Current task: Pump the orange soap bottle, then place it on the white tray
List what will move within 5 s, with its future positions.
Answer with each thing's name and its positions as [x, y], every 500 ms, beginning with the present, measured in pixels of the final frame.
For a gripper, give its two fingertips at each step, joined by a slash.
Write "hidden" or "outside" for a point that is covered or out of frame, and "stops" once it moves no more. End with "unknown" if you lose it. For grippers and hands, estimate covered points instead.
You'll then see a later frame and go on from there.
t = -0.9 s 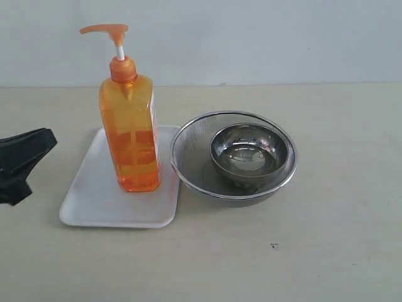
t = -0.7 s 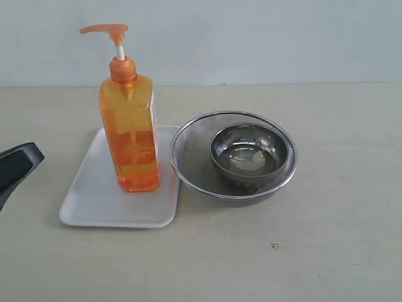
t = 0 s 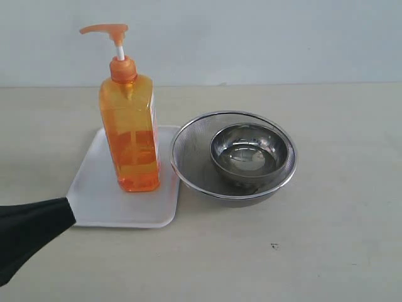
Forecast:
robot's left gripper: [71, 209]/[72, 212] [6, 148]/[8, 151] outside outside outside outside outside stops

